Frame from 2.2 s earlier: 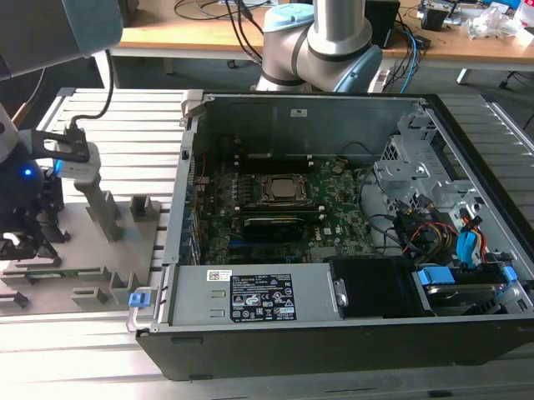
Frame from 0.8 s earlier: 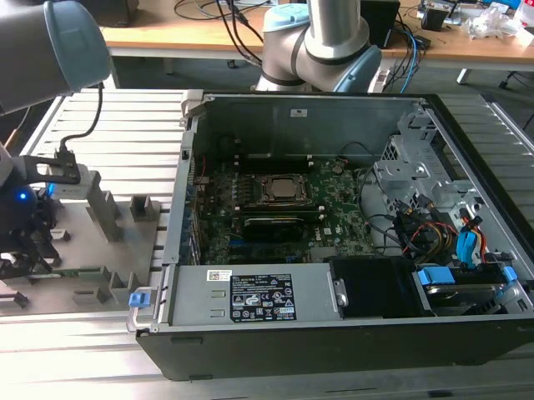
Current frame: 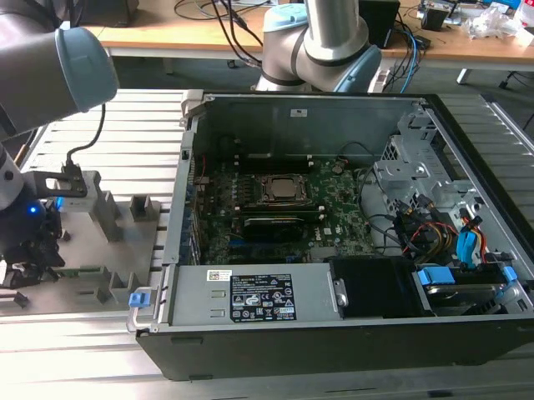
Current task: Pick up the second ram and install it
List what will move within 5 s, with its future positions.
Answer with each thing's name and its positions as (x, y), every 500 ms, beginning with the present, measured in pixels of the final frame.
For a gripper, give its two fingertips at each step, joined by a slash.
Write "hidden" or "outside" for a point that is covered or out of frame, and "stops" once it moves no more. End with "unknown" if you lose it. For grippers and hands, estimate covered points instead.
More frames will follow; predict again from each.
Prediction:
green RAM stick: (52, 273) (52, 273) (52, 273) (52, 273) (52, 273) (49, 270) (45, 265) (40, 260) (36, 255) (33, 251) (29, 246)
black robot gripper: (54, 279)/(63, 264) (55, 280)/(63, 265) (56, 279)/(62, 268) (57, 275)/(59, 272) (57, 275)/(59, 272) (54, 272)/(56, 269) (50, 268)/(52, 265) (45, 263)/(48, 259) (41, 258)/(44, 254) (38, 253)/(40, 250) (34, 248)/(36, 245)

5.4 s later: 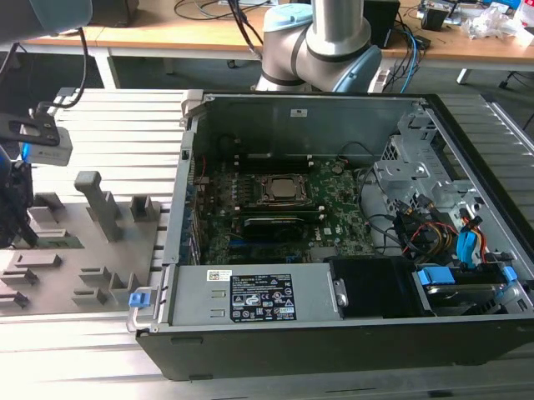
green RAM stick: (26, 242) (23, 240) (21, 237) (18, 234) (14, 230) (11, 227) (8, 223) (4, 219) (1, 215) (0, 212) (0, 208)
black robot gripper: (31, 244)/(33, 241) (28, 242)/(31, 238) (25, 239)/(28, 236) (23, 237)/(25, 233) (18, 232)/(21, 229) (16, 229)/(18, 226) (12, 226)/(15, 223) (9, 221)/(12, 218) (6, 218)/(9, 214) (4, 215)/(6, 212) (1, 211)/(3, 208)

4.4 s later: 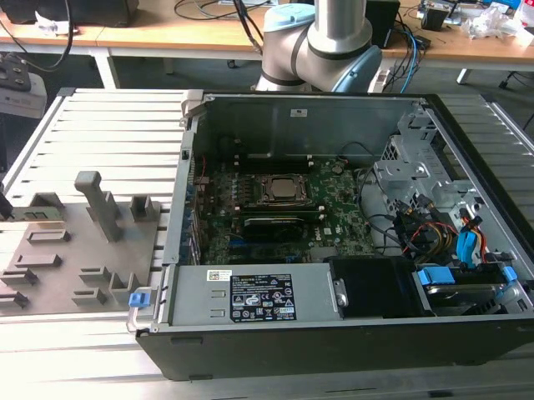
green RAM stick: (0, 213) (0, 209) (0, 205) (0, 199) (0, 192) (0, 183) (0, 174) (0, 165) (0, 157) (0, 149) (11, 148)

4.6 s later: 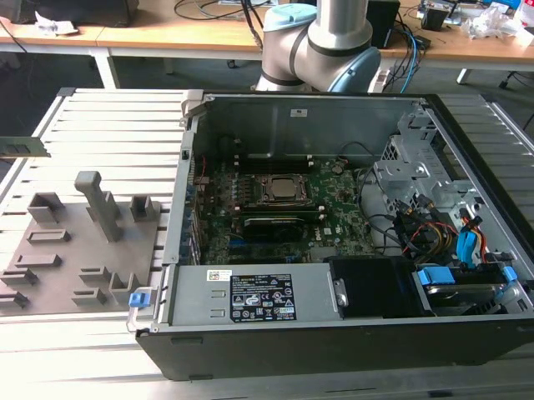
green RAM stick: (0, 148) (13, 148) (27, 148) (40, 148) (55, 148) (75, 148) (95, 148) (114, 148) (131, 148) (148, 148) (164, 148)
black robot gripper: outside outside outside outside (59, 150)/(62, 146) (77, 150)/(80, 146) (97, 150)/(100, 146) (117, 150)/(119, 146) (133, 150)/(135, 146) (149, 150)/(151, 146) (165, 150)/(167, 146)

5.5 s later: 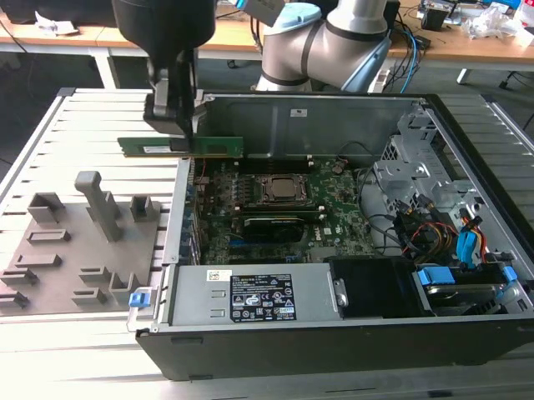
green RAM stick: (181, 148) (201, 148) (221, 148) (241, 148) (261, 148) (279, 148) (294, 148) (310, 148) (325, 148) (337, 148) (352, 148)
black robot gripper: (181, 150)/(183, 146) (202, 150)/(203, 146) (222, 150)/(223, 146) (243, 150)/(243, 146) (263, 150)/(263, 146) (281, 150)/(280, 146) (296, 150)/(296, 146) (312, 150)/(312, 146) (328, 150)/(327, 146) (340, 150)/(339, 146) (355, 150)/(354, 146)

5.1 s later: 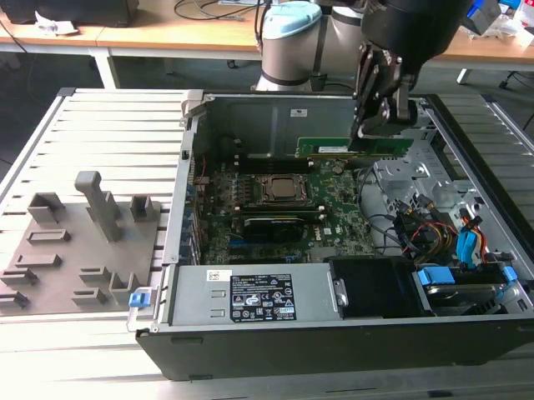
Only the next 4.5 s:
green RAM stick: (355, 148) (368, 148) (376, 149) (374, 152) (372, 155) (369, 160) (365, 164) (361, 168) (355, 167) (349, 165)
black robot gripper: (358, 150)/(357, 146) (372, 150)/(371, 146) (380, 151)/(378, 147) (378, 154)/(376, 150) (376, 158)/(374, 154) (372, 162)/(370, 158) (368, 167)/(366, 163) (364, 171)/(362, 167) (358, 170)/(357, 166) (352, 168)/(351, 164)

